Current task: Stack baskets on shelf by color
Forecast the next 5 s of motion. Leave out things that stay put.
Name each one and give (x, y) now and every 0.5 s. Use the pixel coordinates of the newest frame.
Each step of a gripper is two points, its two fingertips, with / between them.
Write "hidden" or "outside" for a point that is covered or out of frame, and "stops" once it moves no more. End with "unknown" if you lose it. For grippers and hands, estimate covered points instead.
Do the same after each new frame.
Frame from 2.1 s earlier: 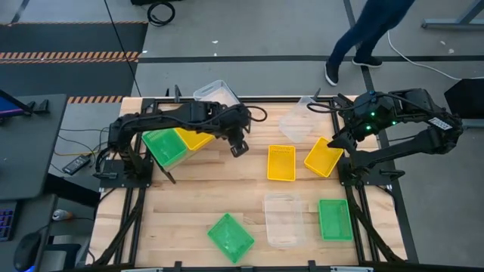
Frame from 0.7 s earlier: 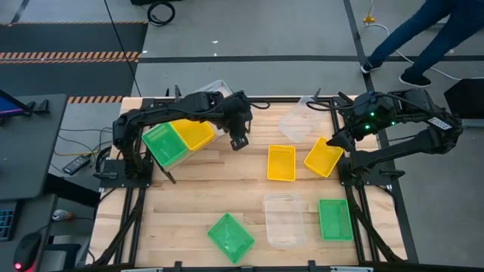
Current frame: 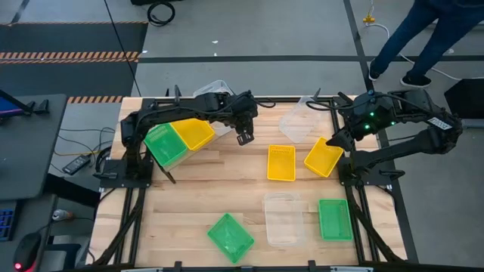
robot's left gripper: (247, 122)/(248, 124) (251, 116)/(252, 117) (246, 113)/(247, 115) (238, 105)/(239, 106) (245, 97)/(246, 98) (244, 91)/(244, 92) (234, 107)/(234, 108) (242, 108)/(243, 108) (241, 102)/(241, 103) (241, 98)/(242, 100) (240, 114)/(241, 116)
robot's right gripper: (326, 144)/(332, 138) (325, 142)/(332, 136) (325, 141)/(332, 134) (321, 136)/(327, 130) (318, 133)/(326, 127) (317, 135)/(324, 129) (315, 132)/(323, 126) (310, 136)/(318, 130) (309, 139)/(318, 133) (308, 154)/(314, 144) (293, 171)/(296, 158)

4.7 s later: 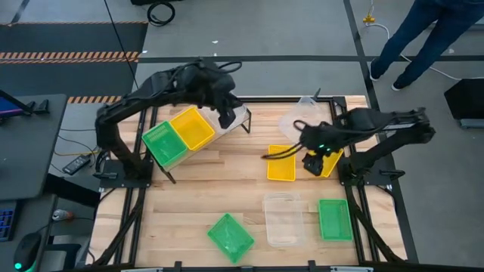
yellow plastic basket: (281, 163) (281, 163) (281, 163) (282, 163) (280, 164) (263, 163) (253, 169) (252, 180) stops
robot's left gripper: (241, 103)/(242, 105) (237, 120)/(238, 122) (215, 121)/(215, 124) (206, 124)/(207, 127) (203, 115)/(204, 117) (202, 115)/(203, 117) (229, 134)/(229, 140) (235, 153)/(231, 161) (223, 159)/(215, 164) (226, 159)/(217, 165) (233, 169)/(223, 175)
robot's right gripper: (302, 161)/(308, 149) (284, 180)/(286, 167) (274, 187)/(276, 174) (273, 187)/(276, 177) (275, 179)/(275, 178) (271, 170)/(270, 169) (279, 188)/(278, 187) (281, 189)/(280, 188) stops

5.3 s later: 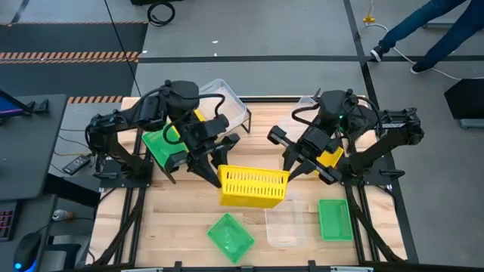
yellow plastic basket: (253, 186) (243, 182) (235, 178) (217, 157) (189, 126) (191, 128) (192, 127) (189, 127) (188, 127) (190, 128) (194, 127)
robot's left gripper: (232, 183)/(223, 187) (227, 177)/(227, 177) (227, 183)/(227, 183) (220, 164)/(220, 164) (192, 137)/(192, 137) (207, 129)/(207, 130) (209, 126)/(209, 126) (191, 128)/(192, 128) (194, 134)/(195, 135) (199, 127)/(199, 127) (204, 131)/(204, 132)
robot's right gripper: (280, 181)/(278, 179) (274, 174)/(268, 169) (265, 166)/(256, 153) (265, 152)/(264, 139) (268, 144)/(269, 132) (275, 147)/(276, 134) (284, 151)/(285, 137) (283, 145)/(285, 132) (282, 140)/(285, 127) stops

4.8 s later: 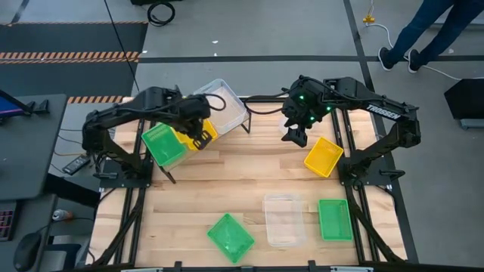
robot's left gripper: (200, 130)/(200, 130) (202, 133)/(203, 133) (201, 130)/(204, 135) (200, 137)/(206, 144) (204, 136)/(210, 145) (203, 137)/(210, 144) (203, 135)/(209, 141) (205, 137)/(208, 140) stops

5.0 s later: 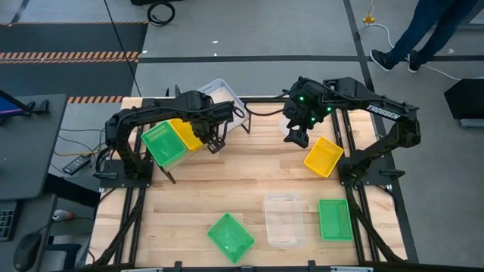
green plastic basket: (231, 238) (231, 238) (231, 238) (231, 238) (231, 238) (231, 238) (230, 238) (228, 236) (226, 233) (224, 230) (223, 230)
robot's left gripper: (206, 138)/(207, 139) (206, 138)/(207, 139) (209, 132)/(212, 136) (215, 159)/(218, 163) (209, 203)/(213, 207) (223, 228)/(228, 232) (221, 233)/(222, 234) (222, 232)/(223, 233) (209, 223)/(209, 223) (199, 210)/(199, 210) (229, 221)/(229, 222)

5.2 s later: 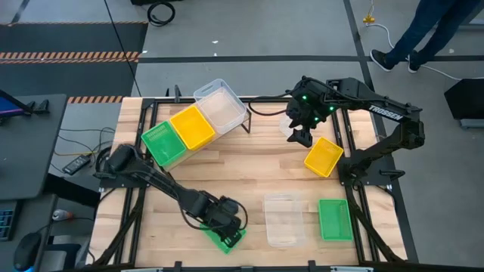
green plastic basket: (223, 230) (214, 222) (200, 210) (200, 211) (201, 211) (200, 209) (201, 203) (200, 194) (200, 184) (198, 170) (188, 150)
robot's left gripper: (227, 231)/(227, 231) (206, 214)/(206, 214) (192, 199)/(192, 199) (217, 214)/(218, 214) (209, 219)/(217, 227) (211, 224)/(217, 230) (211, 224)/(212, 224) (217, 211)/(217, 211) (215, 202)/(215, 202) (207, 188)/(208, 189) (197, 165)/(197, 166)
robot's right gripper: (287, 141)/(290, 128) (288, 141)/(290, 129) (288, 141)/(290, 129) (290, 142)/(292, 130) (296, 146)/(298, 132) (297, 146)/(298, 133) (296, 146)/(298, 133) (295, 145)/(297, 132) (293, 144)/(295, 130) (292, 138)/(294, 125) (290, 132)/(294, 120)

